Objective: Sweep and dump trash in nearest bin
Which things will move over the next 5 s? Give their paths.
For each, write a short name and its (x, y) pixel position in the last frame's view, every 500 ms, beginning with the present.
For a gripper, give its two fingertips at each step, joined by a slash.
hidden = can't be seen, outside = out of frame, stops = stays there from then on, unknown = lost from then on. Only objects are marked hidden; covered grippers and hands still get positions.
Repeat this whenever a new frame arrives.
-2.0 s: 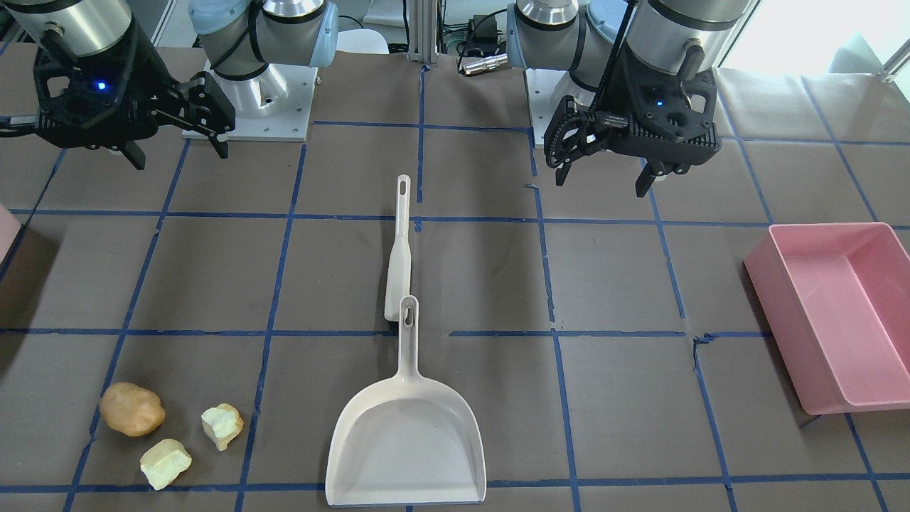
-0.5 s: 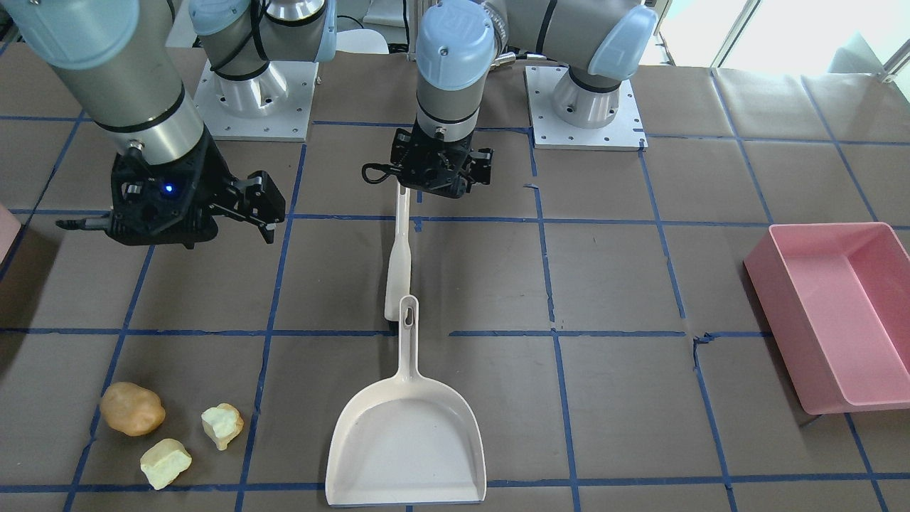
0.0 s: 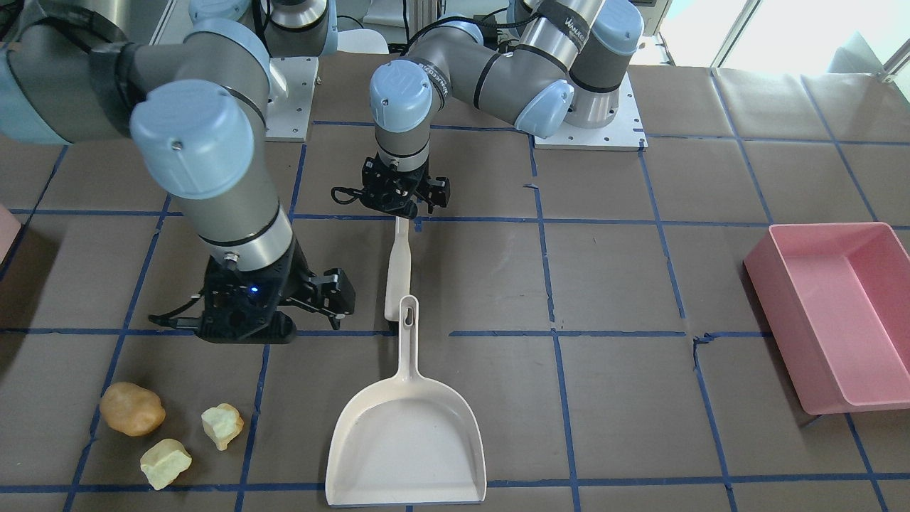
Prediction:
white hand brush: (400, 256) (400, 256) (400, 256) (400, 256) hidden hidden hidden hidden (497, 214) (559, 217) (574, 241)
white dustpan: (407, 428) (407, 428) (407, 428) (407, 428) (407, 428) (407, 428) (410, 429) (413, 429) (414, 430) (393, 429) (274, 390)
robot's left gripper: (430, 209)/(386, 197) (424, 210)/(384, 198) (420, 209)/(394, 201) (414, 207)/(401, 203) (413, 204)/(403, 201) (429, 177)/(419, 175) (449, 154)/(439, 152) (470, 145)/(459, 145) (500, 149)/(489, 147) (557, 143)/(543, 141) (571, 156)/(556, 155)
robot's right gripper: (334, 323)/(265, 323) (400, 352)/(338, 350) (416, 357)/(356, 356) (416, 346)/(359, 348) (432, 333)/(376, 337) (430, 326)/(376, 332) (428, 328)/(380, 333) (424, 330)/(391, 334) (422, 331)/(400, 334) (403, 327)/(382, 330) (291, 274)/(267, 278)

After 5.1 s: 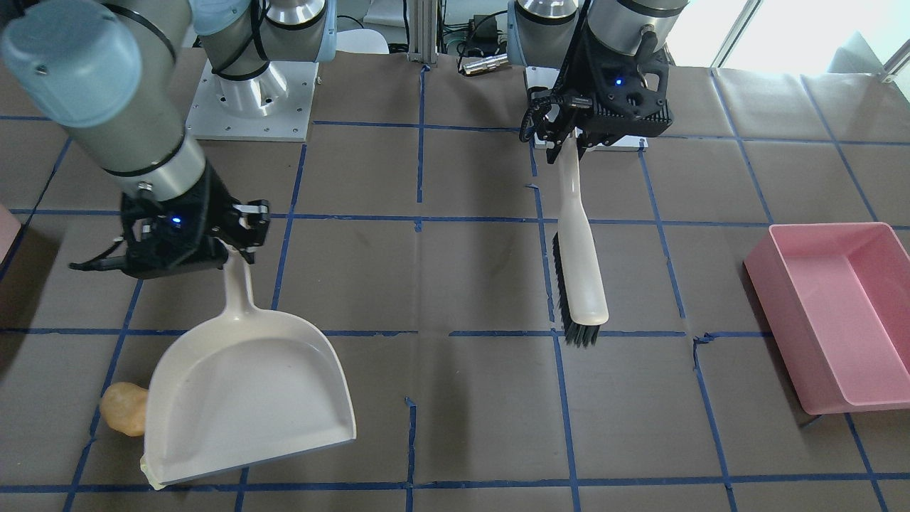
white hand brush: (577, 246) (476, 299) (374, 353) (295, 394) (265, 407) (249, 412) (252, 404) (255, 397) (216, 383) (177, 369) (145, 361)
white dustpan: (246, 381) (165, 360) (84, 339) (27, 328) (24, 341) (26, 351) (35, 356) (44, 361) stops
round brown bun: (132, 410) (132, 410) (132, 410) (132, 410) (132, 410) (132, 410) (132, 410) (132, 410) (114, 412) (96, 414) (78, 415)
small pale bread chunk: hidden hidden hidden (222, 424) (222, 424) (222, 424) (222, 424) (222, 424) (187, 405) (153, 386) hidden
larger pale bread chunk: (165, 462) (165, 462) (165, 462) (165, 462) (165, 462) (165, 462) (165, 462) (165, 462) (143, 461) (120, 460) (111, 458)
robot's left gripper: (566, 161)/(551, 160) (486, 211)/(471, 208) (393, 279)/(380, 274) (353, 331)/(341, 325) (318, 357)/(308, 351) (304, 351)/(294, 346) (293, 343)/(281, 341) (288, 329)/(277, 327) (267, 328)/(256, 325) (234, 313)/(224, 308) (197, 292)/(189, 286)
robot's right gripper: (251, 259)/(227, 264) (76, 217)/(49, 225) outside outside outside outside outside outside stops

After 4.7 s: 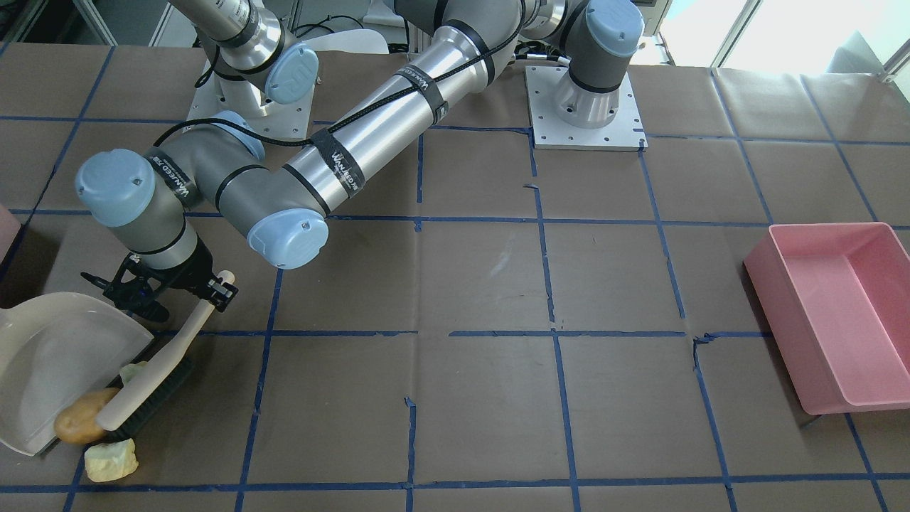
white hand brush: (161, 363) (134, 360) (108, 357) (106, 368) (158, 409) (177, 420) (153, 390) (130, 358) (112, 321) (129, 295) (200, 284)
white dustpan: (47, 363) (49, 364) (50, 365) (52, 367) (55, 371) (58, 375) (60, 378) (62, 381) (65, 385) (58, 389) (35, 391)
round brown bun: (88, 415) (71, 415) (54, 415) (46, 415) (57, 412) (59, 410) (49, 406) (41, 401) (37, 390) (28, 383) (12, 383)
small pale bread chunk: (138, 378) hidden hidden hidden hidden (109, 358) (111, 360) (109, 358) (98, 347) (83, 348) (61, 367)
larger pale bread chunk: (111, 459) (111, 458) (111, 456) (111, 455) (111, 455) (105, 450) (90, 436) (77, 425) (68, 418) (51, 417) (22, 425)
robot's left gripper: (219, 305)/(209, 300) (189, 283)/(180, 276) (179, 276)/(170, 270) (234, 338)/(222, 333) (274, 375)/(264, 370) (258, 371)/(250, 364) (242, 354)/(235, 346) (212, 313)/(206, 304) (189, 277)/(184, 269) (193, 256)/(187, 248) (240, 240)/(233, 233)

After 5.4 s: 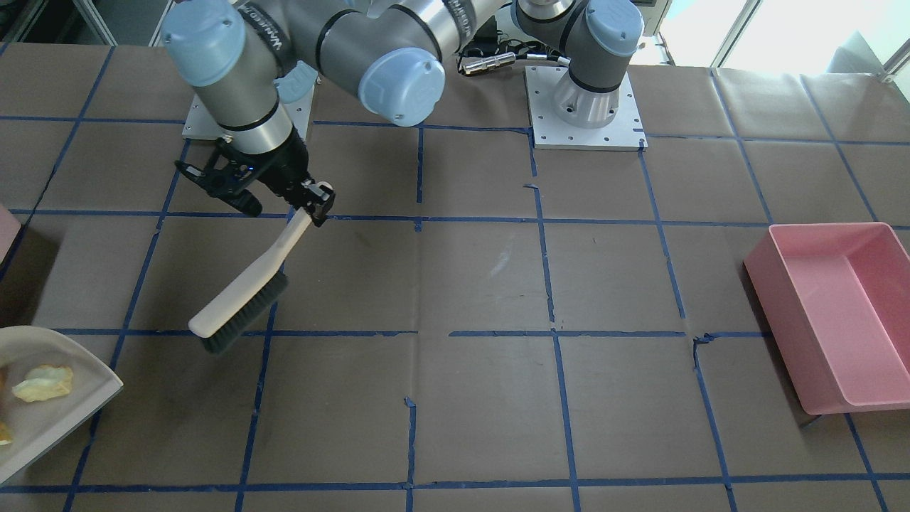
white hand brush: (256, 276) (379, 271) (405, 267) (422, 265) (422, 265) (421, 264) (414, 264) (407, 263) stops
white dustpan: (17, 393) (1, 353) hidden hidden hidden hidden hidden hidden hidden hidden hidden
robot's left gripper: (320, 223)/(310, 217) (417, 206)/(406, 204) (424, 195)/(413, 194) (427, 205)/(416, 205) (425, 209)/(415, 210) (424, 210)/(414, 210) (421, 208)/(410, 208) (424, 209)/(409, 209) (427, 211)/(407, 210) (443, 216)/(394, 213) (493, 238)/(436, 230)

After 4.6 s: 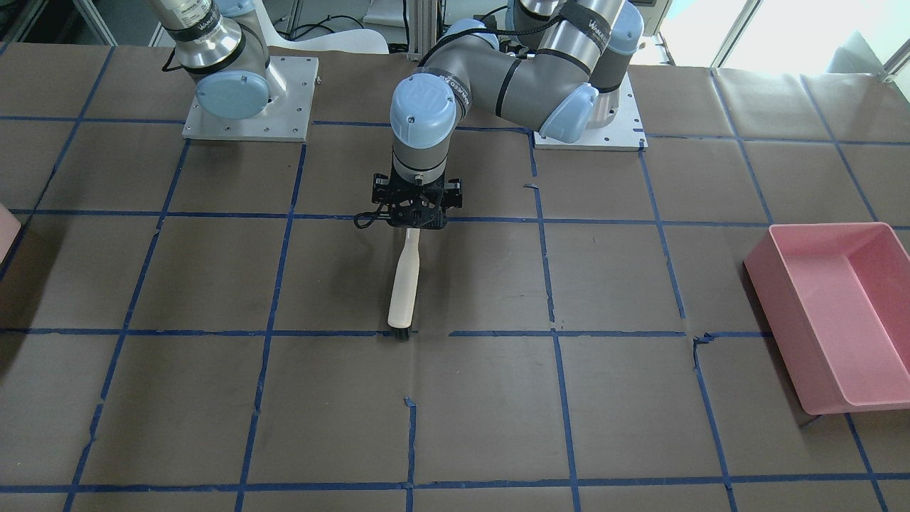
white dustpan: hidden hidden hidden hidden (0, 296) (89, 331) (217, 383) (345, 434) (392, 444) (410, 439) (414, 437)
robot's left gripper: (446, 221)/(396, 216) (508, 239)/(450, 230) (602, 225)/(535, 212) (613, 234)/(546, 222) (617, 240)/(550, 228) (618, 237)/(551, 226) (621, 239)/(554, 228) (626, 240)/(559, 230) stops
robot's right gripper: outside outside outside outside outside (113, 260)/(89, 263) (277, 302)/(254, 304) (378, 338)/(357, 339) (400, 342)/(380, 344) (409, 341)/(389, 343) (415, 342)/(390, 345)

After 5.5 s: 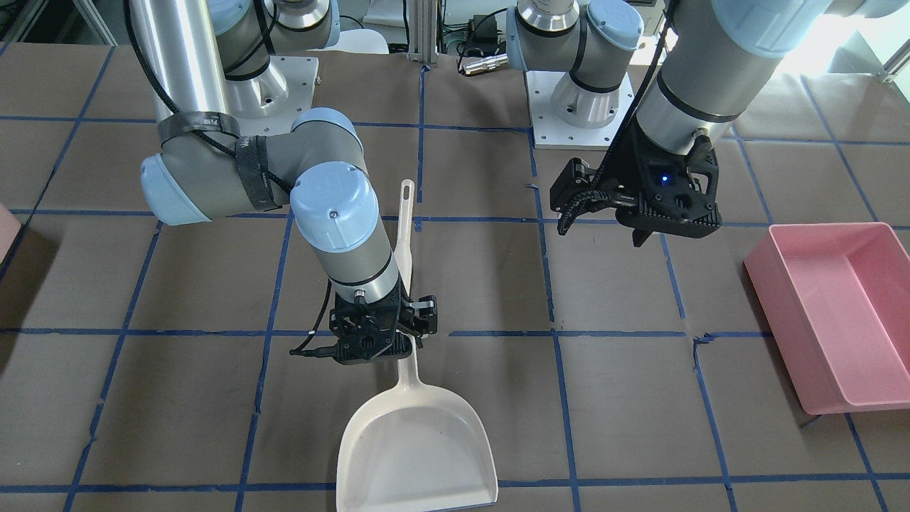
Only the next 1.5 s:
robot's right gripper: (419, 342)/(377, 348) (349, 361)/(288, 361) (219, 319)/(148, 308) (222, 205)/(148, 196)

